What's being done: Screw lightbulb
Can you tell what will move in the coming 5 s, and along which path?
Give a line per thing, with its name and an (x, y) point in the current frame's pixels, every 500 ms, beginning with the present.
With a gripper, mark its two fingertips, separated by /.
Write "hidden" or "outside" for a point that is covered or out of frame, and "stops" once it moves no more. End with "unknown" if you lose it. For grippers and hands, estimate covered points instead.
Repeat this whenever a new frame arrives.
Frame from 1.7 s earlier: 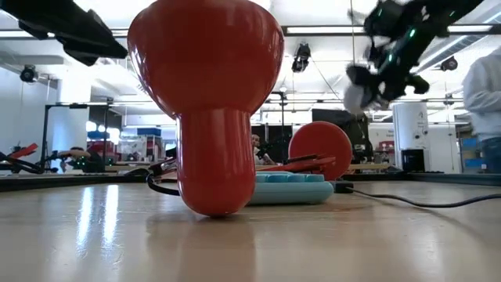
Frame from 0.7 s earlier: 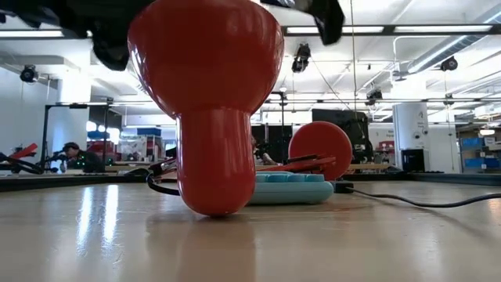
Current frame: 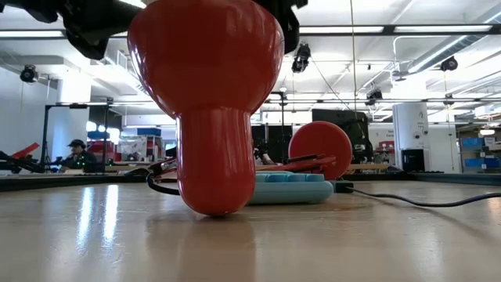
white lightbulb: hidden hidden (163, 25) hidden hidden (176, 11) hidden (202, 16) (196, 16) stops
left gripper: (160, 16)/(157, 23) (165, 17)/(161, 26) (165, 15)/(161, 25) (142, 17)/(151, 34) (129, 16)/(149, 40) (150, 5)/(165, 28) (158, 2)/(167, 25) (158, 0)/(167, 26) (147, 0)/(165, 29) (151, 22)/(164, 51) (153, 27)/(164, 56)
right gripper: (207, 8)/(219, 20) (199, 13)/(211, 27) (191, 16)/(203, 32) (194, 8)/(204, 20) (201, 0)/(209, 10) (207, 2)/(214, 16) (219, 12)/(226, 28) (220, 9)/(225, 25) (216, 5)/(220, 21) stops

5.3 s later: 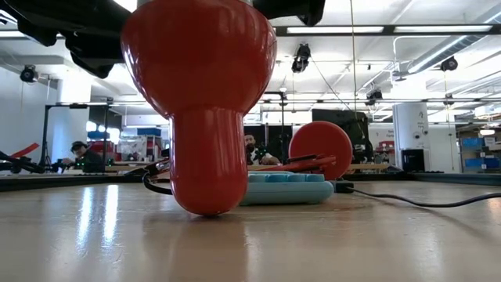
white lightbulb: (194, 16) (196, 22) (197, 27) hidden hidden (204, 20) (198, 23) (198, 23) hidden hidden hidden
red desk lamp: (213, 100) (213, 100) (213, 100) (213, 100) (213, 100) (213, 100) (213, 100) (213, 100) (213, 100) (213, 100) (196, 98)
left gripper: (153, 27)/(164, 56) (153, 39)/(166, 61) (153, 51)/(168, 67) (149, 45)/(164, 63) (149, 41)/(164, 61) (152, 26)/(166, 53) (148, 31)/(164, 55) (148, 28)/(162, 54) (149, 27)/(162, 52) (149, 28)/(162, 53) (128, 25)/(142, 41)
right gripper: (217, 5)/(221, 20) (234, 13)/(243, 41) (250, 22)/(265, 61) (257, 31)/(268, 67) (239, 6)/(254, 45) (245, 21)/(251, 40) (247, 25)/(250, 40) (251, 26)/(254, 42) (254, 9)/(255, 38) (238, 0)/(242, 27) (220, 0)/(227, 8)

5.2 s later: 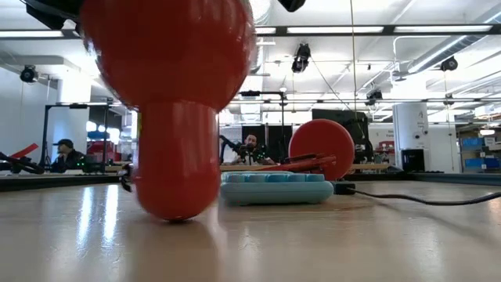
left gripper: (114, 23)/(129, 33) (106, 12)/(119, 25) (98, 0)/(110, 17) (98, 3)/(113, 22) (92, 1)/(110, 5) (85, 14)/(102, 10) (83, 31)/(95, 23) (94, 41)/(99, 38) (95, 41)/(99, 38) (97, 43)/(102, 40) (100, 46)/(105, 41)
right gripper: (215, 0)/(223, 0) (215, 0)/(223, 0) (215, 0)/(223, 0) (202, 3)/(210, 23) (200, 4)/(207, 26) (198, 4)/(205, 26) (194, 3)/(202, 23) (188, 0)/(196, 3) (191, 3)/(202, 16) (197, 10)/(209, 36) (199, 15)/(206, 35)

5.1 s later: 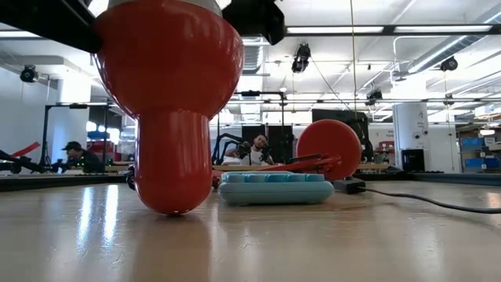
left gripper: (101, 46)/(106, 42) (105, 38)/(110, 40) (110, 30)/(114, 39) (111, 28)/(116, 37) (99, 49)/(111, 35) (103, 41)/(116, 36) (113, 16)/(120, 40) (111, 7)/(126, 47) (117, 20)/(129, 55) (117, 20)/(129, 55) (113, 30)/(126, 59)
right gripper: (200, 16)/(205, 34) (201, 16)/(207, 35) (202, 17)/(208, 36) (205, 17)/(210, 36) (210, 16)/(213, 34) (210, 16)/(213, 34) (210, 16)/(213, 34) (210, 15)/(213, 34) (214, 17)/(220, 36) (237, 31)/(254, 49) (229, 40)/(244, 66)

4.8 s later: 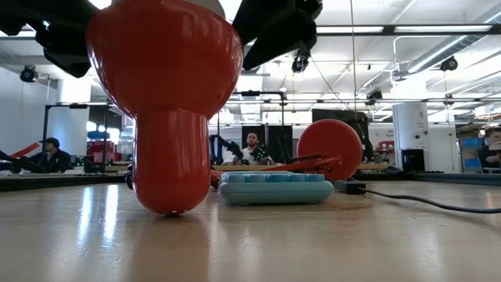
white lightbulb: (166, 28) (163, 29) (162, 29) (163, 29) (163, 29) (165, 30) (158, 30) (160, 30) (157, 31) (157, 31) (146, 31)
red desk lamp: (186, 101) (183, 101) (182, 101) (181, 101) (180, 101) (180, 101) (175, 101) (175, 101) (175, 101) (175, 101) (160, 101)
left gripper: (116, 23)/(128, 56) (109, 39)/(123, 62) (108, 33)/(121, 59) (109, 29)/(121, 57) (106, 34)/(121, 60) (110, 19)/(120, 52) (99, 34)/(115, 57) (104, 14)/(113, 47) (94, 42)/(111, 55) (99, 20)/(110, 49) (82, 27)/(98, 49)
right gripper: (230, 44)/(244, 68) (228, 35)/(243, 62) (232, 38)/(247, 61) (227, 33)/(238, 61) (233, 31)/(246, 58) (227, 43)/(240, 69) (227, 36)/(241, 62) (225, 46)/(238, 72) (229, 44)/(243, 69) (218, 39)/(233, 69) (224, 38)/(243, 66)

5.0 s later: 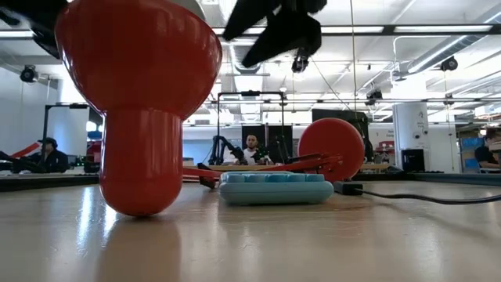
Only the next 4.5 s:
left gripper: (82, 27)/(98, 49) (82, 25)/(98, 49) (76, 26)/(88, 50) (53, 48)/(64, 39) (50, 45)/(59, 25) (62, 41)/(67, 26) (60, 34)/(65, 25) (59, 25)/(66, 25) (75, 18)/(80, 34) (85, 16)/(92, 41)
right gripper: (224, 38)/(243, 66) (215, 38)/(236, 66) (237, 41)/(253, 67) (247, 48)/(261, 70) (243, 50)/(256, 73) (249, 42)/(256, 65) (243, 35)/(250, 60) (230, 35)/(237, 59) (219, 65)/(226, 74) (213, 45)/(220, 56)

